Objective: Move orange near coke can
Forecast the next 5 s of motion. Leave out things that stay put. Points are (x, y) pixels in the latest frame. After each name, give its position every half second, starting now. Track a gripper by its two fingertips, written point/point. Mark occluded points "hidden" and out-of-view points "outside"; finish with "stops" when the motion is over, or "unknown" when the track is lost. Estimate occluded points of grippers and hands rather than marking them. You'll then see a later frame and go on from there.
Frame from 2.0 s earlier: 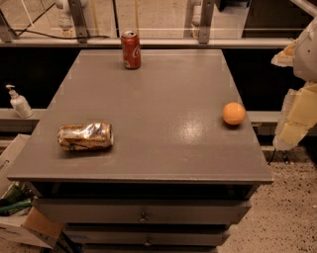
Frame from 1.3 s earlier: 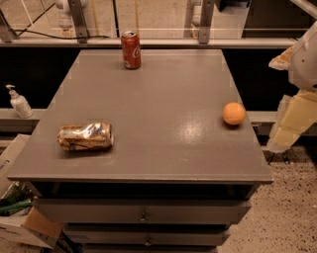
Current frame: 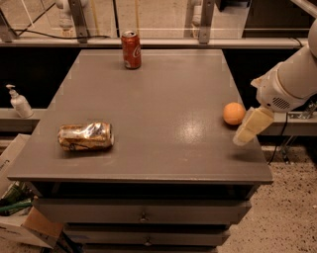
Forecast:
orange: (234, 114) (234, 114) (234, 114) (234, 112) (233, 107) (229, 102) (224, 97) (205, 84) (187, 73) (169, 63) (152, 54)
robot gripper with yellow fingers: (238, 142)/(252, 83) (231, 140)/(249, 86) (229, 132)/(242, 94) (229, 122)/(236, 102) (228, 116)/(233, 100) (225, 111)/(229, 95) (219, 107)/(224, 90) (200, 93)/(205, 78) (182, 82)/(187, 68) (164, 72)/(169, 59) (146, 62)/(151, 50)

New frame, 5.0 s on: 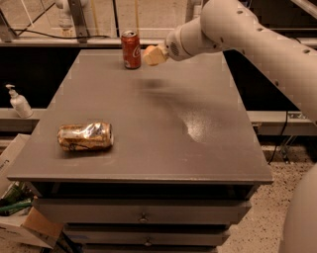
orange: (152, 54) (145, 57) (141, 58) (138, 59) (137, 60) (137, 61) (140, 61) (141, 63) stops
robot gripper with yellow fingers: (146, 62)/(151, 50) (140, 64)/(145, 53) (135, 65)/(141, 54) (132, 65)/(138, 55) (130, 66)/(136, 55) (131, 67)/(136, 56) (133, 67)/(139, 56) (129, 70)/(143, 53) (126, 74)/(149, 49) (133, 75)/(158, 49) (152, 77)/(177, 50)

